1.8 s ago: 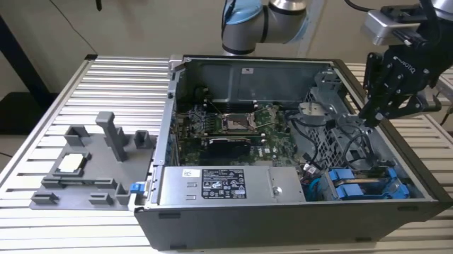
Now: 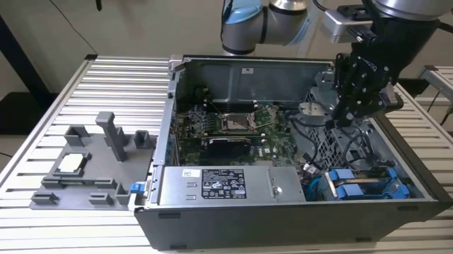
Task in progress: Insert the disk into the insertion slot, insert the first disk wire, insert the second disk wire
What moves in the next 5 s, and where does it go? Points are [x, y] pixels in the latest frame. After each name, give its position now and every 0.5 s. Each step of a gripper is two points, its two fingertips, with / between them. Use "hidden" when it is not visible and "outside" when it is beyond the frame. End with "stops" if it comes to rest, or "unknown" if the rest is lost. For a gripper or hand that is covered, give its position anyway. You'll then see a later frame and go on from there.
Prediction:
gripper: [338, 118]/[343, 125] [335, 118]/[340, 125] [333, 118]/[338, 125] [332, 117]/[337, 124] [331, 117]/[336, 124] [328, 118]/[334, 124] [327, 119]/[333, 125] [325, 121]/[332, 127] [324, 124]/[330, 130] stops

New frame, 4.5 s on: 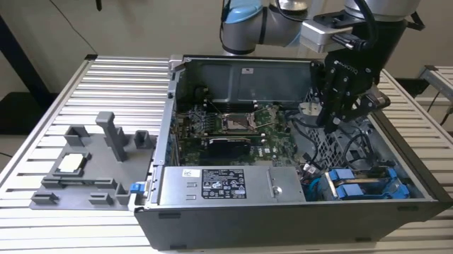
black disk cable: [307, 125] [307, 125] [307, 125] [306, 124] [306, 124] [306, 124] [306, 124] [306, 125] [307, 126] [309, 129] [311, 134]
gripper: [323, 125]/[330, 131] [324, 126]/[331, 132] [325, 125]/[332, 130] [324, 123]/[331, 129] [325, 124]/[329, 127] [325, 125]/[329, 127] [326, 125]/[328, 127] [326, 125]/[328, 127] [327, 127]/[329, 129] [331, 135]/[334, 137] [336, 144]/[339, 146]

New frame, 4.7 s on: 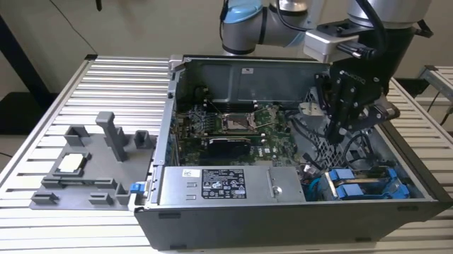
black disk cable: [309, 131] [312, 137] [316, 139] [321, 141] [332, 140] [339, 143] [341, 144] [340, 144] [337, 140] [335, 138] [335, 137]
gripper: [333, 138]/[336, 141] [338, 147]/[341, 150] [343, 156]/[346, 159] [352, 159]/[355, 162] [364, 160]/[367, 163] [373, 165]/[376, 168] [376, 167]/[379, 170] [374, 165]/[377, 168] [369, 160]/[372, 163] [366, 155]/[369, 158] [363, 151]/[366, 154]

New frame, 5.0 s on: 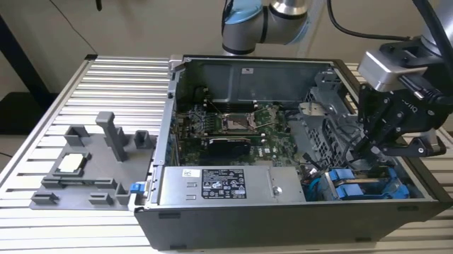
gripper: [363, 151]/[366, 154] [364, 152]/[366, 155] [367, 159]/[369, 162] [368, 160]/[370, 164] [365, 159]/[367, 163] [362, 160]/[364, 163] [364, 158]/[366, 162] [367, 159]/[369, 162] stops

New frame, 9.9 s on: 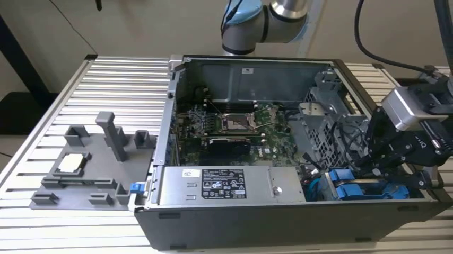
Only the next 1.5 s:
gripper: [364, 167]/[367, 171] [366, 159]/[372, 171] [372, 152]/[378, 164] [373, 149]/[380, 161]

